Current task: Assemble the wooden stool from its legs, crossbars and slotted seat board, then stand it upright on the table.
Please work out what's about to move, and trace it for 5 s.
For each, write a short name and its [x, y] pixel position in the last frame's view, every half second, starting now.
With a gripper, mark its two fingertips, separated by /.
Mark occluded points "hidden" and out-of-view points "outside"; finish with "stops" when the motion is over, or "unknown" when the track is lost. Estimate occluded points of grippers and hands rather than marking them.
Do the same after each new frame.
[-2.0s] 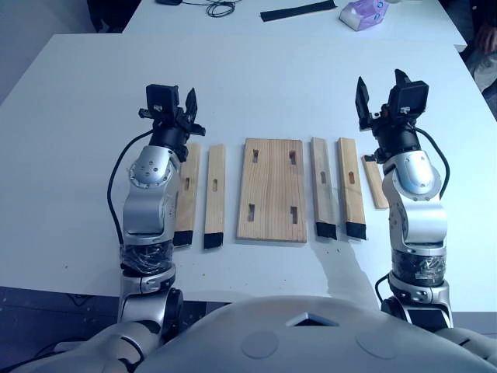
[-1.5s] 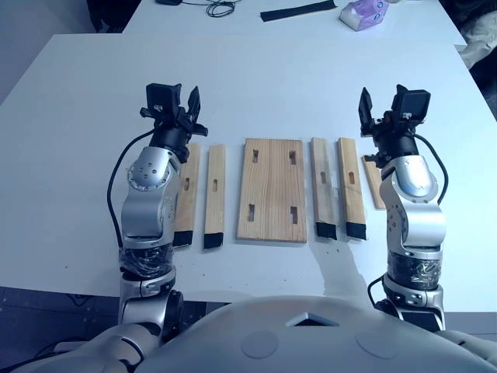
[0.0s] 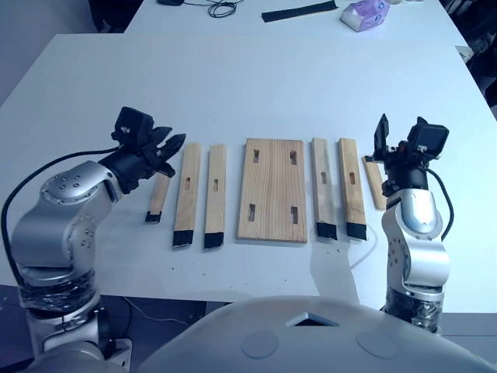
short wooden crossbar: [158, 196] [158, 196] [158, 196] [158, 196] [158, 196] [160, 196] [162, 195] [170, 120] [257, 49] [319, 98] [333, 124]
left gripper: [172, 128]/[186, 134] [151, 165]/[174, 173] [141, 186]/[162, 187] [144, 195]/[164, 196] [145, 198]/[166, 200] [149, 198]/[167, 201] [152, 197]/[168, 200] [159, 125]/[177, 129] [242, 59]/[258, 69] [298, 109]/[310, 126] [310, 135]/[320, 154]
right gripper: [384, 113]/[418, 117] [391, 126]/[425, 131] [391, 124]/[426, 130] [389, 124]/[424, 129] [388, 127]/[423, 131] [388, 128]/[422, 132] [388, 128]/[422, 131] [407, 112]/[445, 114] [365, 99]/[391, 87] [351, 115]/[358, 90] [335, 136]/[335, 104]

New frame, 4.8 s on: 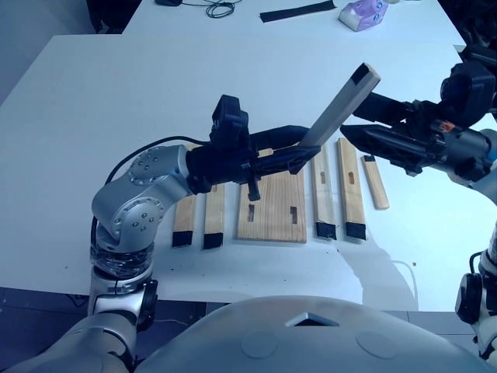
short wooden crossbar: [334, 118] [332, 133] [336, 145] [340, 155] [337, 157] [343, 155] [372, 154] [371, 165] [368, 176] [366, 183] [364, 189]
slotted wooden leg: [352, 188] [352, 188] [352, 188] [352, 188] [352, 188] [352, 188] [352, 188] [352, 189] [352, 196] [353, 205] [353, 212]
left gripper: [311, 129]/[322, 148] [309, 143]/[318, 162] [313, 153]/[321, 174] [316, 161]/[322, 183] [310, 162]/[317, 185] [295, 163]/[302, 193] [285, 161]/[295, 188] [284, 163]/[295, 191] stops
right gripper: [339, 127]/[342, 97] [328, 149]/[324, 115] [327, 155]/[323, 129] [325, 160]/[321, 141] [322, 163]/[319, 144] [329, 163]/[329, 144] [359, 162]/[361, 146] [359, 172]/[360, 157] [356, 184]/[358, 169] [351, 198]/[352, 182] [343, 208]/[346, 189]

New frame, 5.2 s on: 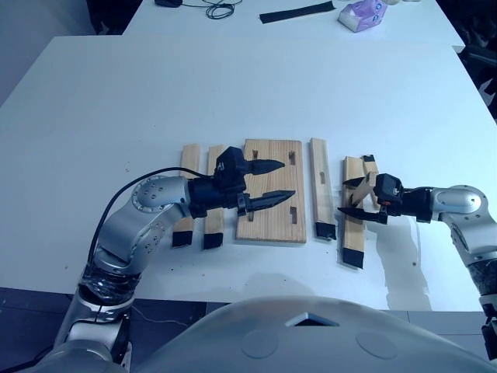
left gripper: [285, 164]/[296, 192] [283, 162]/[294, 190] [283, 163]/[294, 190] [282, 162]/[293, 188] [281, 160]/[292, 187] [279, 159]/[291, 184] [277, 158]/[289, 183] [277, 159]/[290, 183] [276, 162]/[290, 187] [263, 162]/[279, 185] [266, 159]/[280, 183]
right gripper: [337, 208]/[342, 183] [346, 188]/[354, 160] [342, 168]/[351, 134] [343, 141]/[350, 108] [338, 136]/[345, 106] [332, 190]/[337, 163] [342, 239]/[340, 210] [342, 284]/[341, 256] [349, 246]/[353, 218] [351, 233]/[375, 212] [342, 222]/[369, 213]

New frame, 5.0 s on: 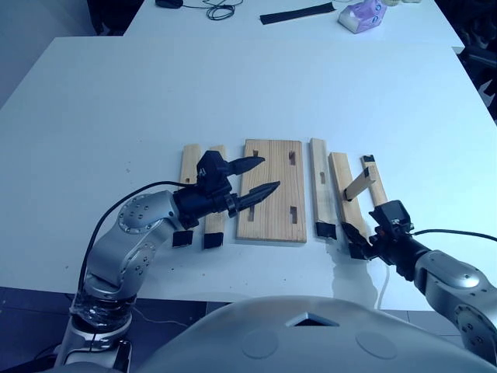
short wooden crossbar: [360, 184] [362, 183] [370, 181] [394, 101] [398, 72] [377, 73] [362, 87] [359, 98] [349, 112] [312, 144] [281, 176]
slotted wooden leg: [349, 205] [349, 205] [349, 201] [354, 124] [320, 110] [290, 120] [279, 134] [274, 142] [269, 147] [239, 153] [220, 175]
left gripper: [266, 159]/[280, 183] [266, 158]/[281, 182] [267, 155]/[282, 180] [245, 113]/[262, 131] [268, 110]/[279, 129] [284, 117]/[293, 139] [293, 121]/[299, 144] [293, 126]/[295, 148] [288, 134]/[290, 154] [260, 144]/[264, 169] [240, 167]/[241, 192]
right gripper: [342, 222]/[369, 213] [339, 221]/[368, 215] [346, 215]/[368, 211] [350, 147]/[375, 138] [336, 152]/[354, 130] [319, 166]/[331, 137] [310, 178]/[320, 148] [308, 187]/[316, 155] [311, 206]/[317, 168] [342, 208]/[352, 176] [347, 207]/[360, 177]

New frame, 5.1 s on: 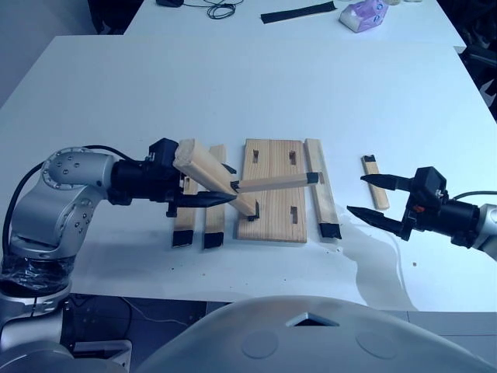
short wooden crossbar: [276, 183] [272, 180] [271, 182] [270, 185] [269, 188] [272, 190] [276, 193] [280, 193] [284, 190] stops
slotted wooden leg: [217, 180] [215, 179] [213, 179] [212, 181] [211, 183] [216, 184] [222, 186] [228, 186] [233, 183] stops
left gripper: [236, 172]/[237, 197] [234, 170]/[234, 194] [233, 170]/[232, 195] [232, 173]/[231, 198] [232, 176]/[230, 201] [235, 178]/[234, 202] [241, 179]/[240, 203] [245, 180]/[245, 203] [249, 178]/[250, 201] [235, 172]/[240, 195] [202, 161]/[213, 183]
right gripper: [346, 207]/[360, 177] [344, 207]/[359, 178] [343, 207]/[357, 178] [341, 208]/[356, 178] [340, 208]/[355, 179] [338, 209]/[353, 179] [336, 210]/[351, 180] [333, 211]/[348, 182] [331, 214]/[345, 184] [331, 217]/[345, 187] [332, 219]/[348, 191]

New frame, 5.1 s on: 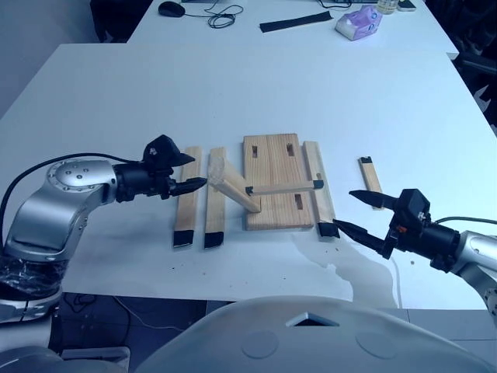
slotted wooden leg: [186, 195] [186, 195] [186, 195] [185, 181] [176, 112] [168, 44] [261, 18] [339, 26] [351, 44] [360, 57] [359, 61]
left gripper: [195, 159]/[208, 180] [175, 183]/[198, 189] [174, 200]/[196, 204] [173, 195]/[194, 199] [162, 134]/[184, 138] [151, 74]/[174, 78] [233, 41]/[253, 59] [294, 58]/[308, 87] [300, 77]/[312, 107] [302, 95]/[312, 124] [297, 101]/[307, 130]
right gripper: [332, 220]/[349, 192] [337, 225]/[354, 198] [335, 225]/[352, 196] [337, 221]/[353, 193] [347, 203]/[365, 178] [356, 186]/[376, 163] [378, 124]/[386, 99] [373, 67]/[365, 32] [354, 74]/[348, 36] [347, 71]/[339, 31] [349, 64]/[342, 36]

